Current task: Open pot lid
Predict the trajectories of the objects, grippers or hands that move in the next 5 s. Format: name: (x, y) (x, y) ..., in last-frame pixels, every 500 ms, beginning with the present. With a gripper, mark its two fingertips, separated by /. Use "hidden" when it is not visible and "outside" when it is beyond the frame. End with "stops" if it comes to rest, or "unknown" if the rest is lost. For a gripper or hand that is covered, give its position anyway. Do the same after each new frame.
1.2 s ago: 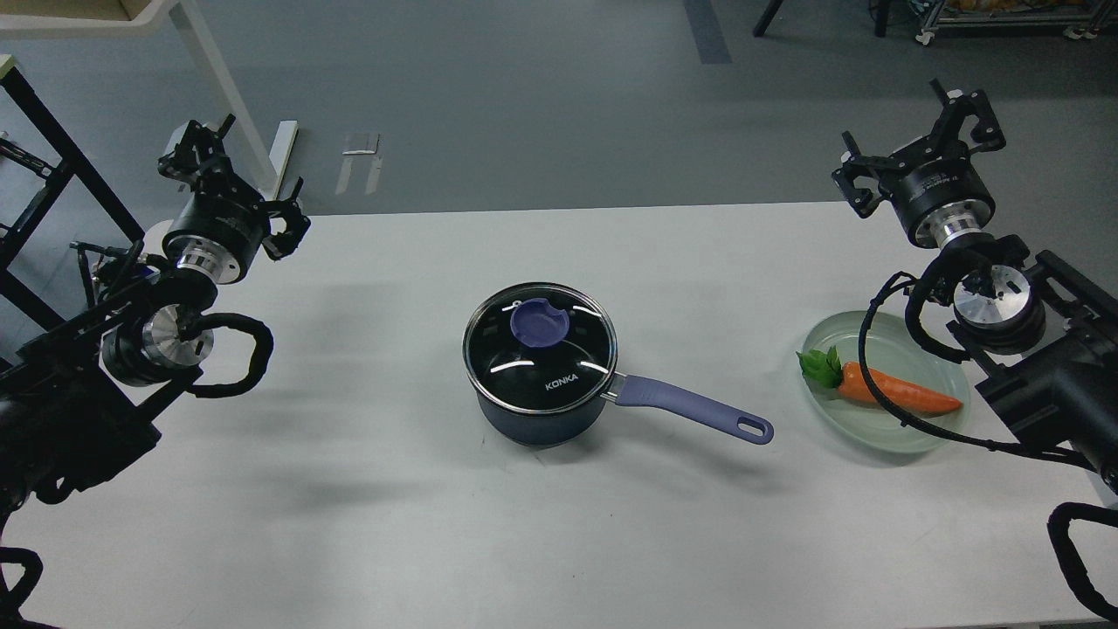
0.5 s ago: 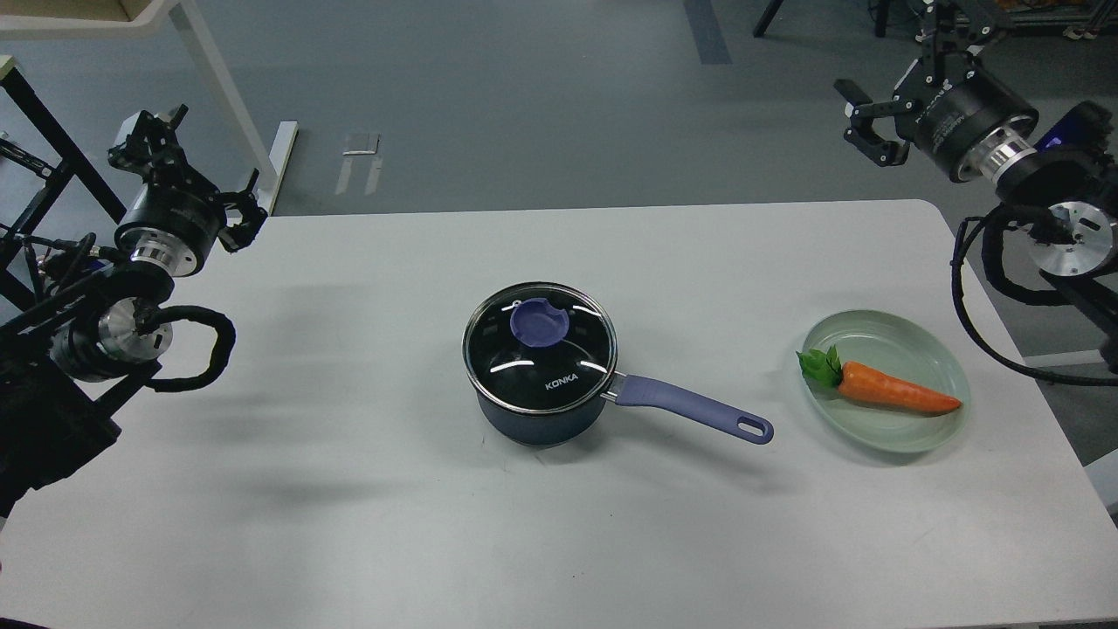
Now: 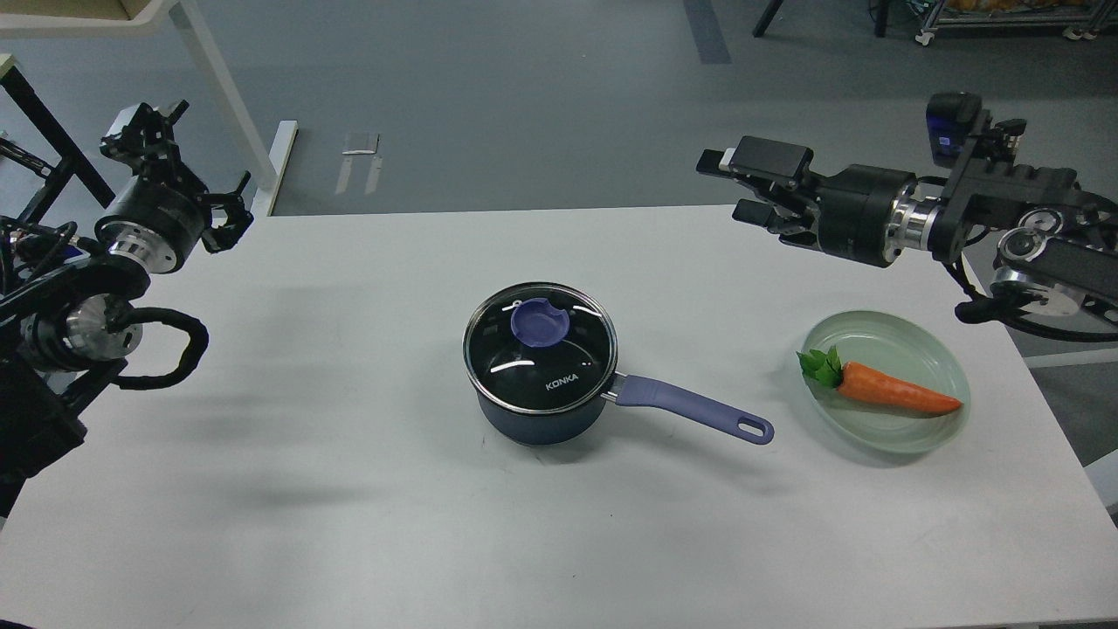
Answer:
glass pot lid with purple knob: (540, 346) (541, 342) (542, 337) (543, 332) (539, 336) (533, 342) (527, 346) (524, 350) (519, 353) (453, 316) (303, 344)
robot's left gripper: (176, 106)/(235, 170) (162, 97)/(221, 163) (150, 89)/(211, 156) (185, 75)/(234, 146) (408, 117)/(388, 163) (525, 270)/(477, 241) (543, 339)/(500, 291) (551, 342)/(516, 303) (538, 343)/(520, 323) (495, 299)/(476, 282) (306, 299)/(284, 289)
robot's right gripper: (700, 165)/(732, 209) (664, 393)/(702, 363) (661, 418)/(680, 393) (665, 409)/(674, 396) (659, 414)/(666, 402) (651, 415)/(659, 403) (646, 420)/(654, 408) stops

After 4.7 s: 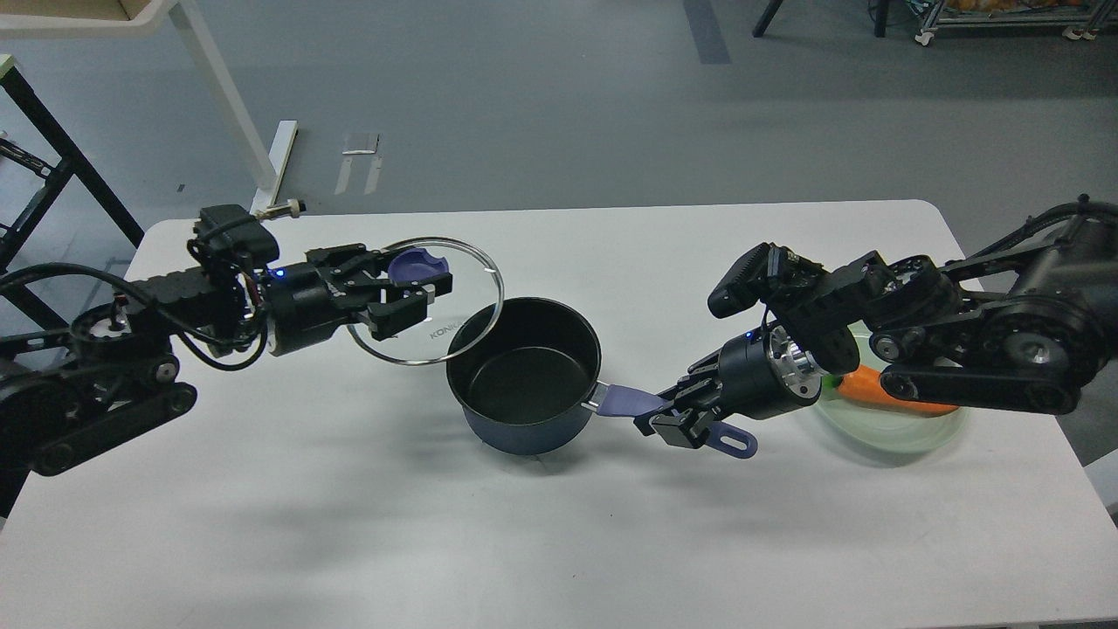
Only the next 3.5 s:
glass pot lid with purple knob: (426, 301) (250, 363) (250, 380) (257, 398) stops
robot's left gripper: (441, 273)/(422, 259) (278, 323)/(255, 314) (256, 361)/(231, 353) (271, 369)/(220, 354) (222, 245)/(171, 259) (177, 106)/(172, 165) (203, 80)/(242, 147) (206, 105)/(264, 165)
robot's right gripper: (644, 423)/(652, 412) (643, 421)/(651, 409) (650, 420)/(659, 408) (646, 433)/(672, 397) (629, 341)/(674, 309) (764, 66)/(783, 119) outside/(892, 81) (919, 85)/(837, 135)

